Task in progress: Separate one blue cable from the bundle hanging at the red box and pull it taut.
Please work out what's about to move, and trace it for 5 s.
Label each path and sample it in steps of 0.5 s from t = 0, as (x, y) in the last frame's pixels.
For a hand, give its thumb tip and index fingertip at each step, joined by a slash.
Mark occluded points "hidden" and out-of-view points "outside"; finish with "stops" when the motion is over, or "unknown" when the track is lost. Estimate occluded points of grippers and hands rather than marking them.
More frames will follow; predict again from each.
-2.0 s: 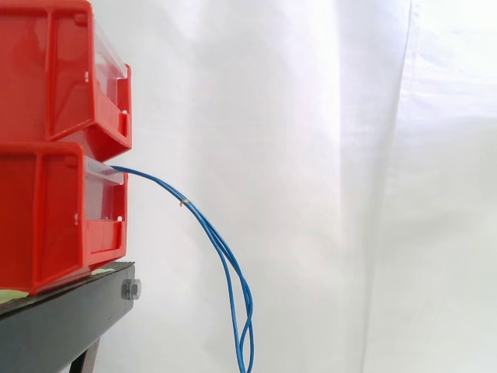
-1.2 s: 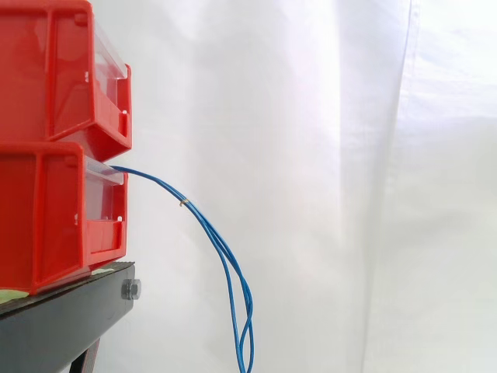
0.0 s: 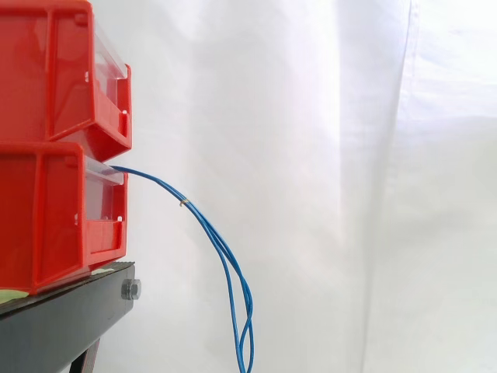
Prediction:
five-fingered robot hand: outside (495, 4)/(452, 64) (478, 34)/(418, 100) (448, 83)/(362, 159) (406, 131)/(308, 213) (359, 149)/(276, 218) (315, 200)/(238, 263) (297, 195)/(220, 256) (296, 194)/(215, 258) (297, 194)/(214, 259) (267, 208)/(179, 274)

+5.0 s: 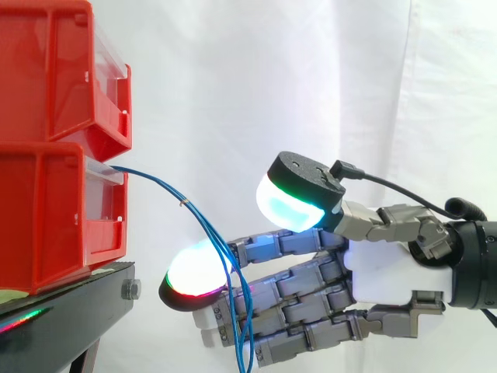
blue cable with yellow tie: (215, 243) (223, 237) (239, 227) (257, 216) (262, 214) (264, 214) (267, 214) (268, 214) (269, 214) stops
blue cable: (219, 243) (231, 235) (245, 225) (261, 216) (265, 214) (267, 215) (269, 215) (270, 216) (271, 216) stops
blue cable: (222, 242) (233, 233) (248, 224) (265, 215) (270, 214) (271, 215) (273, 216) (274, 216) (274, 216) stops
five-fingered robot hand: (267, 208)/(179, 274) (276, 179)/(173, 247) (281, 172)/(185, 233) (278, 168)/(200, 220) (275, 176)/(210, 217) (273, 186)/(219, 216) (270, 197)/(227, 215) (271, 202)/(231, 214) (273, 205)/(234, 213) (275, 208)/(237, 212) (278, 206)/(239, 210)

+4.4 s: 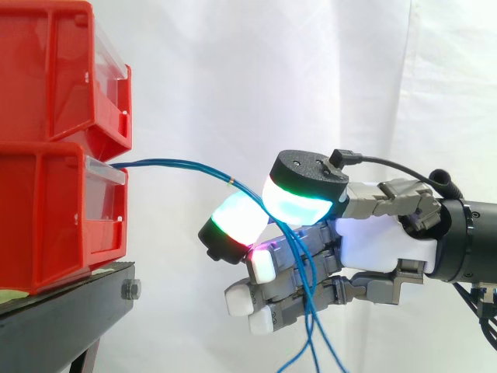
blue cable with yellow tie: (269, 214) (272, 212) (274, 211) (281, 212) (281, 207) (286, 211) (287, 211) (285, 211) (283, 210) (282, 210) (278, 210)
blue cable: (272, 216) (274, 214) (276, 213) (281, 212) (284, 205) (290, 203) (291, 203) (288, 208) stops
blue cable: (274, 216) (276, 214) (279, 212) (288, 214) (298, 211) (302, 207) (301, 206) (300, 211) stops
five-fingered robot hand: (275, 208)/(236, 212) (277, 207)/(239, 211) (279, 205)/(241, 209) (282, 202)/(244, 206) (286, 194)/(246, 201) (287, 177)/(247, 202) (278, 175)/(249, 203) (279, 189)/(249, 204) (283, 190)/(249, 204) (286, 193)/(250, 205) (288, 205)/(252, 206)

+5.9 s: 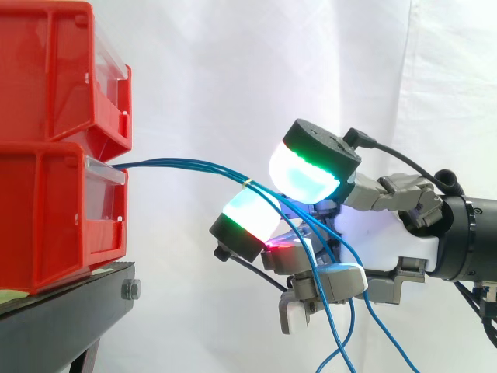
blue cable with yellow tie: (279, 211) (280, 211) (280, 212) (285, 211) (292, 207) (292, 207) (289, 209) (288, 210) (284, 212) (260, 219) (231, 227)
blue cable: (289, 205) (287, 207) (288, 208) (292, 208) (297, 205) (297, 206) (294, 207) (292, 208) (292, 208) (287, 209) (280, 211)
blue cable: (296, 208) (294, 210) (294, 210) (296, 207) (298, 203) (298, 204) (296, 207) (295, 209) (294, 208) (289, 209) (281, 211)
five-fingered robot hand: (280, 180)/(252, 207) (281, 195)/(254, 207) (289, 195)/(256, 210) (286, 187)/(262, 209) (275, 174)/(268, 205) (275, 175)/(268, 206) (282, 189)/(267, 207) (286, 197)/(267, 209) (297, 211)/(268, 211) (293, 205)/(266, 216) (279, 188)/(264, 222)

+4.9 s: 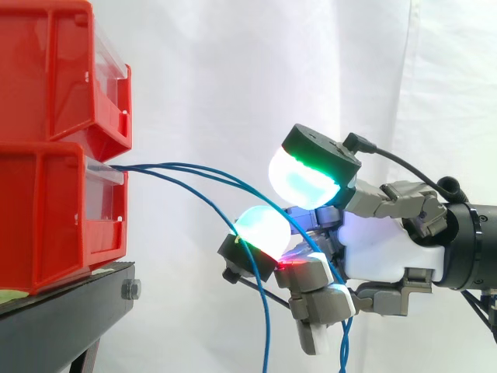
blue cable: (280, 211) (280, 211) (281, 216) (281, 212) (282, 211) (283, 211) (284, 211) (278, 218) (275, 219) stops
blue cable: (281, 211) (281, 211) (283, 217) (283, 214) (284, 213) (285, 212) (286, 212) (280, 219) (277, 220) (276, 219) (273, 220)
five-fingered robot hand: (279, 185)/(264, 222) (278, 200)/(264, 222) (274, 198)/(262, 224) (274, 187)/(262, 223) (273, 185)/(261, 221) (272, 186)/(260, 220) (271, 188)/(260, 219) (275, 206)/(259, 227) (280, 217)/(258, 228) (283, 209)/(256, 228) (281, 213)/(255, 230)

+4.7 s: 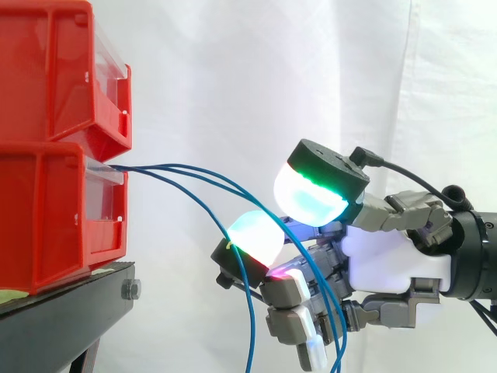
blue cable: (275, 218) (269, 221) (267, 221) (266, 221) (265, 221) (264, 221) (263, 220) (261, 222) (259, 223) (255, 224) (254, 228)
blue cable: (276, 218) (270, 221) (270, 221) (270, 220) (269, 219) (271, 217) (271, 217) (269, 219) (268, 220) stops
five-fingered robot hand: (284, 202)/(256, 228) (278, 220)/(254, 232) (276, 220)/(251, 230) (274, 219)/(248, 229) (284, 232)/(247, 229) (285, 234)/(247, 228) (273, 223)/(245, 228) (270, 223)/(242, 230) (268, 222)/(239, 230) (264, 219)/(233, 227) (270, 227)/(235, 232)

